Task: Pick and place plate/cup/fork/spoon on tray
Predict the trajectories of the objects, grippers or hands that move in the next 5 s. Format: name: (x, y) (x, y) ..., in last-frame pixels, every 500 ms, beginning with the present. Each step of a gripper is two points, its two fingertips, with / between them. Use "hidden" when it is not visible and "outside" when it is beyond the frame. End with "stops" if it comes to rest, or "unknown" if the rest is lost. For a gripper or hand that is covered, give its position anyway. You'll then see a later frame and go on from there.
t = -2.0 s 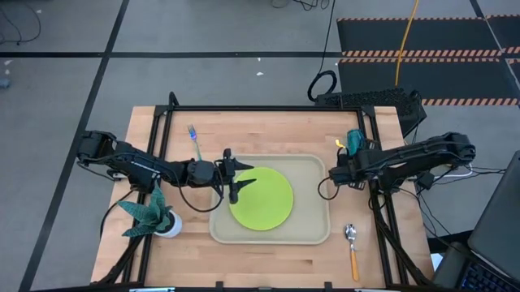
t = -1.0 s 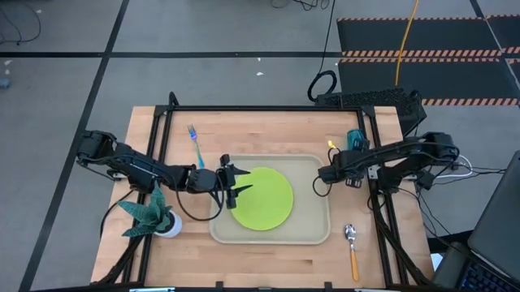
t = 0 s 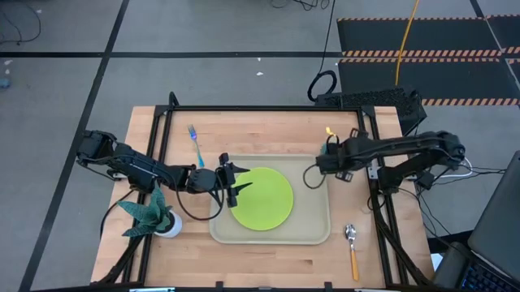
teal translucent cup: (335, 152) (306, 157) (299, 161) (282, 147) (265, 152) (264, 163) (294, 167) (303, 168) (300, 166) (297, 162) (297, 162)
robot's left gripper: (251, 171)/(253, 183) (250, 168)/(253, 180) (252, 165)/(254, 177) (240, 155)/(245, 165) (232, 153)/(239, 162) (221, 152)/(229, 160) (215, 165)/(225, 173) (215, 169)/(224, 178) (215, 169)/(224, 178) (219, 172)/(227, 182) (251, 163)/(254, 176)
robot's right gripper: (350, 149)/(350, 149) (324, 144)/(324, 144) (313, 149)/(313, 149) (295, 136)/(295, 136) (276, 136)/(276, 136) (277, 153)/(277, 153) (304, 154)/(304, 154) (320, 156)/(320, 156) (309, 158)/(311, 152) (301, 154)/(304, 145) (310, 143)/(314, 135)

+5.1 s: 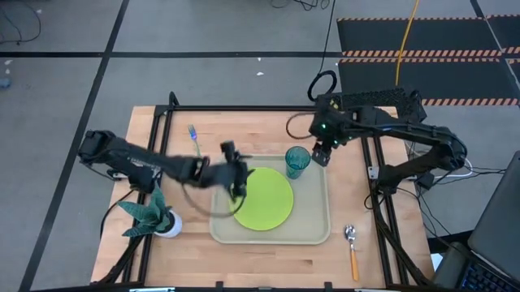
teal translucent cup: (297, 162) (297, 162) (297, 162) (296, 162) (292, 158) (272, 150) (246, 148) hidden hidden hidden hidden
robot's left gripper: (252, 155)/(255, 167) (276, 156)/(272, 168) (291, 153)/(288, 160) (290, 160)/(287, 166) (285, 162)/(284, 163) (268, 154)/(268, 155) (238, 161)/(238, 161) (229, 171)/(229, 171) (228, 167)/(228, 167) stops
robot's right gripper: (314, 148)/(319, 140) (326, 170)/(330, 163) (324, 184)/(326, 177) (324, 186)/(326, 179) (323, 186)/(325, 179) (324, 186)/(326, 179) (320, 182)/(322, 175) stops

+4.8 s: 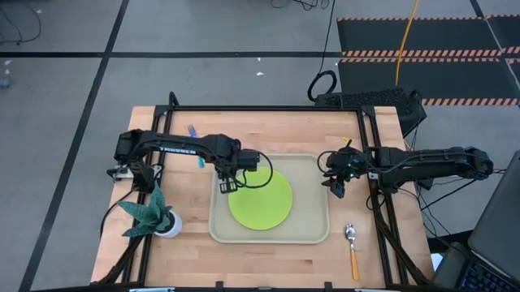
robot's left gripper: (227, 167)/(227, 170) (226, 167)/(227, 172) (225, 163)/(226, 168) (214, 148)/(215, 153) (202, 136)/(205, 140) (201, 116)/(206, 120) (195, 135)/(200, 137) (190, 141)/(202, 144) (193, 140)/(206, 141) (193, 139)/(202, 139) (193, 144)/(201, 143)

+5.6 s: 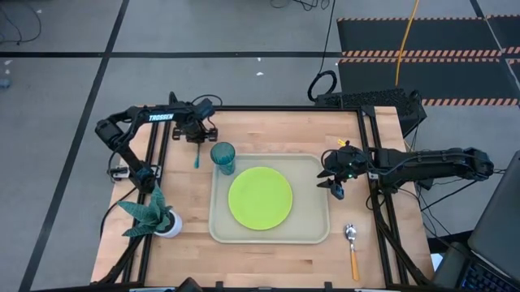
blue-handled fork: (198, 146) (201, 132) (214, 97) (250, 116) (275, 142) (290, 165) (292, 172) (297, 180) (304, 189) (307, 195) (306, 199)
robot's left gripper: (199, 145)/(199, 145) (203, 128)/(203, 128) (216, 92)/(216, 92) (249, 106)/(250, 106) (279, 140)/(279, 140) (292, 162)/(292, 162) (296, 166)/(297, 166) (294, 179)/(294, 179) (320, 185)/(321, 185) (305, 188)/(306, 188) (309, 195)/(310, 195)
robot's right gripper: (316, 184)/(317, 176) (316, 184)/(317, 176) (304, 168)/(305, 159) (299, 158)/(299, 148) (293, 168)/(294, 159) (309, 162)/(309, 152) (315, 159)/(315, 148) (318, 141)/(322, 131) (320, 144)/(323, 134) (347, 142)/(349, 132) (340, 157)/(340, 147)

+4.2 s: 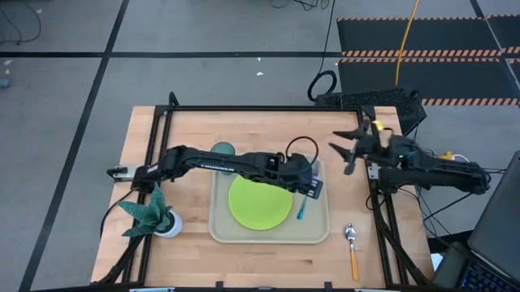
robot's left gripper: (310, 185)/(311, 185) (309, 190)/(310, 190) (307, 194)/(308, 194) (300, 187)/(301, 187) (303, 187)/(307, 188) (309, 184)/(316, 186) (330, 172)/(334, 180) (322, 154)/(324, 164) (293, 151)/(294, 162) (226, 142)/(228, 152) (227, 132)/(229, 140)
robot's right gripper: (331, 142)/(335, 132) (342, 149)/(344, 139) (339, 159)/(340, 149) (339, 165)/(339, 155) (341, 174)/(339, 165) (342, 177)/(339, 168) (342, 177)/(339, 168) (334, 162)/(333, 153) (342, 153)/(341, 143) (327, 140)/(329, 133) (297, 148)/(302, 142)

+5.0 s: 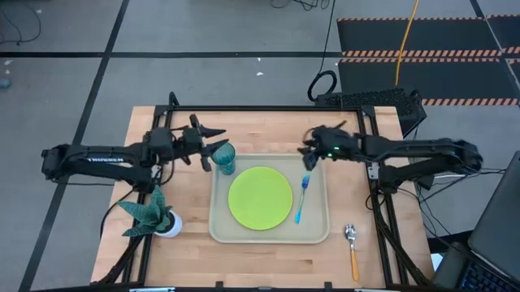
robot's left gripper: (227, 132)/(229, 140) (227, 145)/(229, 153) (228, 151)/(229, 160) (228, 154)/(229, 163) stops
robot's right gripper: (297, 148)/(302, 142) (295, 178)/(301, 175) (295, 202)/(303, 201) (294, 199)/(300, 198) (299, 195)/(305, 195) (298, 194)/(304, 194) (294, 194)/(300, 194) (293, 194)/(299, 194) (293, 195)/(299, 195) (295, 196)/(301, 196) (296, 198)/(302, 197)

